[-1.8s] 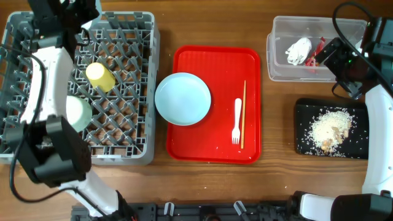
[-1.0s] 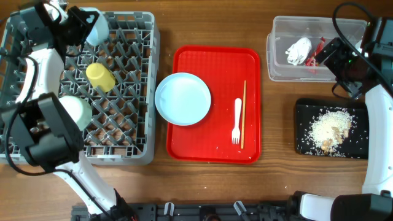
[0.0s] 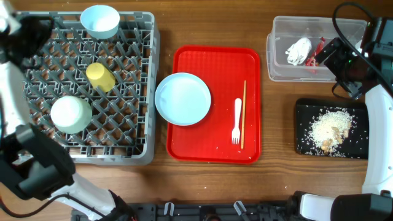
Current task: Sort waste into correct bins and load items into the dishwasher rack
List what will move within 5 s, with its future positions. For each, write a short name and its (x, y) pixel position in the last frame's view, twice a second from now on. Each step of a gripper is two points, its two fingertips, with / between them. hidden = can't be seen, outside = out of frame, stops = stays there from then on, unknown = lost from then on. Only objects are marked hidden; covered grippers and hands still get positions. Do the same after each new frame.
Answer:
light blue bowl: (100, 21) (98, 23) (98, 22) (97, 22) (93, 22) (91, 23) (90, 24) (93, 35) (90, 42) (64, 48) (66, 65)
robot's left gripper: (52, 23)/(57, 18) (100, 13)/(106, 12) (112, 20)/(128, 23) (118, 25)/(118, 25) (109, 29)/(118, 28) (102, 29)/(112, 32) (108, 31)/(108, 31) (108, 19)/(108, 19) (94, 28)/(94, 28) (48, 48)/(46, 37) (25, 51)/(23, 27)

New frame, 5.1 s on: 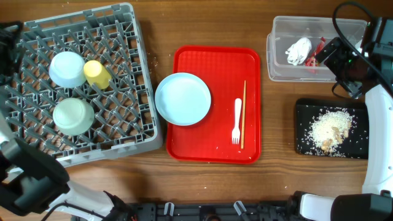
yellow cup: (97, 74) (97, 74) (97, 74) (97, 74) (97, 74) (97, 74) (98, 75) (98, 79) (97, 86) stops
pale green cup: (74, 116) (74, 116) (74, 116) (74, 116) (74, 116) (74, 116) (72, 116) (67, 117) (58, 117) stops
robot's left gripper: (25, 46)/(26, 25) (57, 57)/(58, 56) (45, 77)/(45, 77) (101, 52)/(121, 31) (185, 92)/(201, 90) (174, 111)/(174, 111) (157, 121)/(157, 121) (149, 122)/(149, 122) (144, 113)/(144, 113) (165, 54)/(165, 54) (168, 52)/(168, 52)

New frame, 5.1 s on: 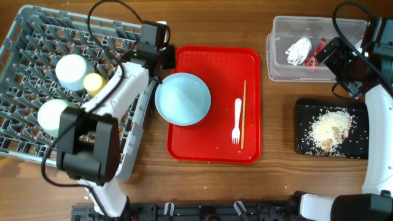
light blue plate: (183, 99) (183, 99) (183, 99) (183, 99) (183, 99) (182, 99) (180, 97) (178, 93) (177, 89) (178, 83) (167, 60)
robot's left gripper: (164, 54)/(164, 54) (158, 48)/(159, 48) (152, 44)/(153, 44) (165, 50)/(174, 50) (210, 96)/(223, 101) (205, 103)/(213, 107) (204, 106)/(206, 107) (203, 101)/(203, 101) (201, 96)/(201, 96) (204, 91)/(204, 91) (193, 68)/(193, 69)

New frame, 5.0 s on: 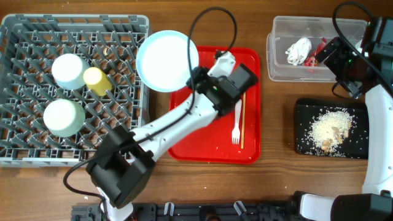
light blue plate: (168, 61) (155, 56) (148, 54) (168, 65) (206, 75) (209, 76) (205, 75) (193, 70) (182, 66) (171, 53) (149, 46)
robot's left gripper: (195, 69)/(195, 69) (177, 60)/(177, 60) (173, 54)/(173, 54) (161, 44)/(161, 44) (181, 60)/(196, 64) (216, 82)/(231, 94) (217, 88)/(228, 97) (212, 85)/(212, 85) (204, 78)/(204, 78) (202, 63)/(202, 63) (175, 56)/(175, 56)

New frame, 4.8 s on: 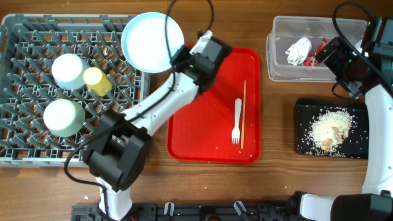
light blue plate: (152, 42) (142, 54) stops
robot's left gripper: (180, 52)/(180, 52) (168, 46)/(168, 46) (127, 45)/(131, 44) (121, 66)/(127, 64) (121, 68)/(127, 65) (116, 72)/(133, 65) (112, 75)/(138, 63) (111, 76)/(139, 63) (112, 68)/(135, 62) (124, 58)/(148, 55) (127, 56)/(152, 60)

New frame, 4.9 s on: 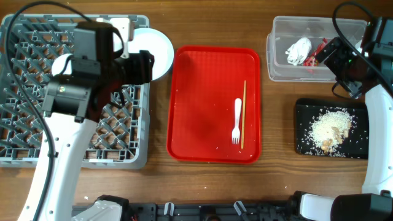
light blue plate: (144, 55) (144, 55) (144, 55) (144, 55) (144, 55) (140, 54) (136, 54) (136, 54) (135, 54) (132, 52) (131, 52)
robot's left gripper: (127, 58)/(152, 59) (191, 58)/(191, 58) (193, 72)/(193, 72) (186, 59)/(186, 59) (183, 62)/(183, 62) (170, 50)/(170, 50) (168, 40)/(168, 40) (181, 66)/(181, 66) (167, 61)/(167, 61) (158, 51)/(158, 51) (118, 36)/(118, 36)

